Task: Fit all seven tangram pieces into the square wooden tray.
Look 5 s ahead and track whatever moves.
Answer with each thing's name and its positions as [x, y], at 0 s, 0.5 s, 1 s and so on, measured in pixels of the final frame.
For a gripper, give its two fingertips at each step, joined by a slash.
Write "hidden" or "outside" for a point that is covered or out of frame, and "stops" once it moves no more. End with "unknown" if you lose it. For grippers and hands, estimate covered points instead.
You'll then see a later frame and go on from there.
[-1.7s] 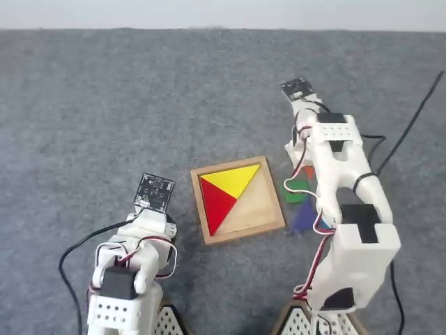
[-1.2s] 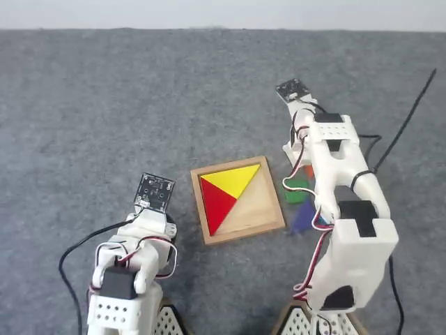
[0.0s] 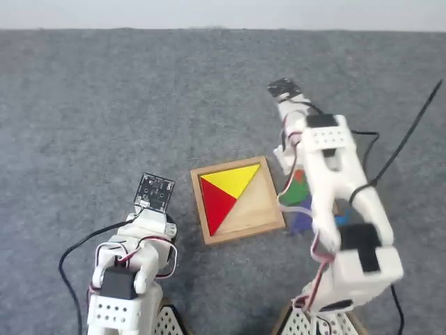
orange parallelogram: [298, 165] [268, 184] [256, 192] [255, 193] [254, 193] [253, 191] [255, 187] [255, 187] [254, 188] [256, 189] [259, 191]
right gripper: [290, 167]/[307, 161] [260, 187]/[276, 180] [247, 195]/[263, 187] [247, 195]/[263, 187] [245, 195]/[262, 188] [245, 193]/[261, 187] [247, 188]/[263, 184] [247, 189]/[263, 184] [246, 191]/[263, 184] [247, 191]/[266, 184] [252, 192]/[269, 184]

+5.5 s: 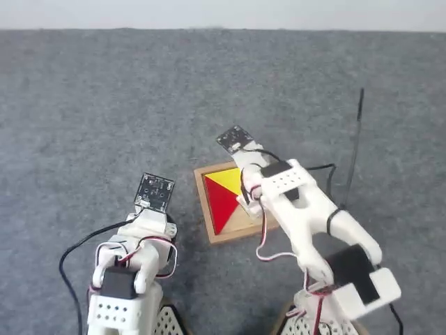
small brown triangle: hidden hidden hidden hidden hidden hidden [328, 210] [326, 218] [323, 226] [319, 228] [317, 235]
dark purple triangle: hidden hidden hidden [305, 221] [305, 221] [305, 221] [305, 221] [302, 222] [299, 224] stops
small blue triangle: hidden [333, 221] [333, 221] [333, 221] hidden hidden [331, 223] [332, 229] [333, 234] hidden hidden
right gripper: [254, 209]/[266, 202] [260, 199]/[271, 194] [273, 197]/[284, 192] [287, 197]/[299, 193] [298, 202]/[311, 199] [305, 204]/[318, 202] [314, 204]/[328, 203] [315, 210]/[328, 208] [316, 216]/[328, 214] [309, 219]/[321, 215] [310, 220]/[323, 217]

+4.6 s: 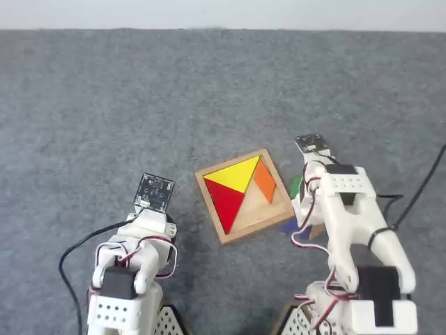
small brown triangle: [318, 228] [317, 237] hidden [323, 239] [323, 240] [322, 240] hidden hidden [319, 239] hidden [267, 182]
dark purple triangle: [296, 225] [296, 225] [296, 225] [299, 219] [307, 214] [309, 212] hidden hidden hidden [307, 209] [307, 209]
right gripper: [307, 219]/[320, 216] [311, 221]/[323, 217] [309, 248]/[321, 242] [311, 228]/[323, 222] [320, 221]/[332, 216] [321, 214]/[335, 209] [312, 230]/[330, 223] [310, 235]/[327, 229] [310, 232]/[325, 226] [294, 204]/[308, 197] [259, 182]/[273, 176]

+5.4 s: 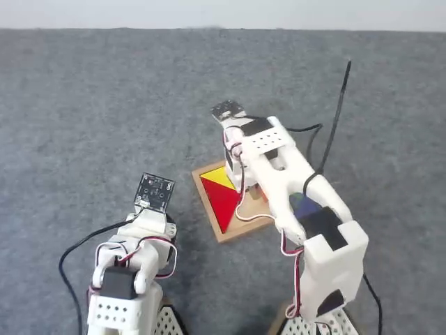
square wooden tray: [242, 195] [242, 195] [242, 195] [242, 195] [242, 195] [242, 195] [242, 195] [236, 184] [236, 184] [236, 184] [232, 179]
large red triangle: [222, 201] [222, 201] [222, 201] [222, 201] [222, 201] [222, 201] [222, 201] [215, 188] stops
large yellow triangle: [232, 174] [232, 174] [232, 174] [232, 174] [232, 174] [232, 174] [232, 174] [226, 163] [226, 163] [226, 163] [222, 159]
small brown triangle: [254, 189] [252, 193] [242, 198] [242, 208] hidden hidden hidden hidden hidden [245, 176] [241, 171]
right gripper: [246, 188]/[260, 181] [243, 190]/[257, 183] [233, 197]/[246, 189] [231, 203]/[245, 194] [241, 219]/[253, 211] [247, 225]/[256, 218] [248, 202]/[258, 196] [241, 186]/[251, 179] [249, 192]/[259, 186] [257, 196]/[267, 191] [253, 186]/[263, 180]

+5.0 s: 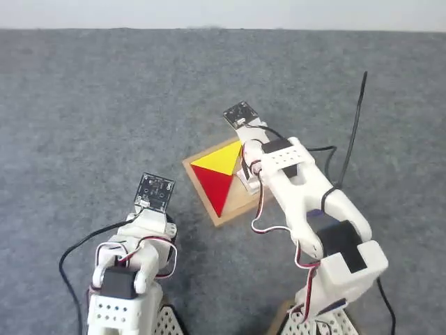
right gripper: [253, 186]/[263, 180] [272, 188]/[284, 183] [286, 195]/[306, 184] [286, 195]/[308, 179] [287, 193]/[308, 177] [287, 194]/[307, 177] [287, 195]/[306, 178] [288, 194]/[304, 178] [287, 190]/[304, 175] [246, 193]/[262, 178] [278, 177]/[295, 164]

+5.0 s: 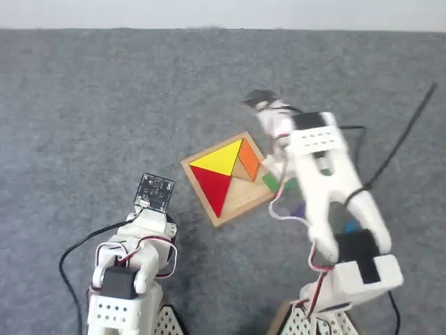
square wooden tray: [231, 179] [227, 178] [222, 176] stops
large red triangle: [213, 186] [208, 183] [201, 179] stops
orange parallelogram: [249, 159] [247, 160] [243, 162] [243, 162] [243, 162] [243, 162] [241, 163] [240, 163] [240, 163] hidden hidden
small brown triangle: [240, 171] [236, 171] [231, 171] [231, 171] [231, 171] [231, 171] [230, 171] [229, 172] [229, 172] hidden hidden
green square: [276, 181] [271, 181] [267, 183] [272, 184] [272, 184] [272, 181] [273, 179] [278, 179] [274, 173] [222, 188] hidden
right gripper: [278, 177]/[295, 164] [279, 183]/[294, 170] [268, 184]/[285, 172] [263, 185]/[284, 174] [261, 179]/[286, 171] [261, 175]/[286, 170] [262, 176]/[285, 172] [266, 177]/[289, 174] [263, 172]/[285, 167] [213, 192]/[231, 179] [209, 198]/[227, 184]

